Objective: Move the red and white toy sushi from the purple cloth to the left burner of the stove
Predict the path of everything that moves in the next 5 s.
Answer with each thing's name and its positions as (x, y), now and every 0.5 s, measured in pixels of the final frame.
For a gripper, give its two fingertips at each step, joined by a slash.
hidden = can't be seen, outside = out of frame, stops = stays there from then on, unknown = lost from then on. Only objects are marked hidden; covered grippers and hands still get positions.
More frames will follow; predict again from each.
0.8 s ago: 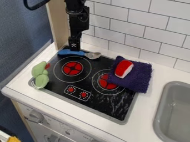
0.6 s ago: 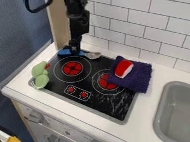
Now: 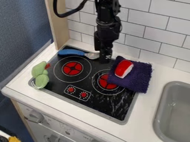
red and white toy sushi: (124, 69) (124, 69) (124, 69) (123, 69) (121, 69) (119, 70) (104, 65) (80, 61) (63, 60) (60, 64) (58, 66)
black robot gripper: (98, 50)/(105, 63) (112, 56)/(125, 68) (119, 61)/(136, 73) (117, 64)/(133, 75) (113, 69)/(127, 78) (112, 71)/(123, 78) (98, 65)/(109, 73) (74, 61)/(85, 69) (58, 60)/(68, 68) (54, 63)/(64, 72) (49, 61)/(60, 71)

